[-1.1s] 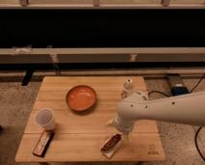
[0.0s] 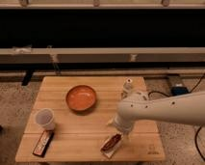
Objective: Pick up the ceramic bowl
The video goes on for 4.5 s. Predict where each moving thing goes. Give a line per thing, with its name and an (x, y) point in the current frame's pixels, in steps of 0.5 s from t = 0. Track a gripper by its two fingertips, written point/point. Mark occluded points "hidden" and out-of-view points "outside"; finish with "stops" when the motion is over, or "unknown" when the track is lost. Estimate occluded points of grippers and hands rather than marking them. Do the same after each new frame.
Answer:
robot gripper: (107, 125)/(126, 141) (107, 125)/(126, 141) (106, 124)/(125, 140) (101, 119)/(121, 134) (87, 106)/(107, 119) (81, 98)/(100, 111) (84, 101)/(99, 111) (89, 106)/(96, 111) (90, 104)/(95, 108) (91, 100)/(95, 105)

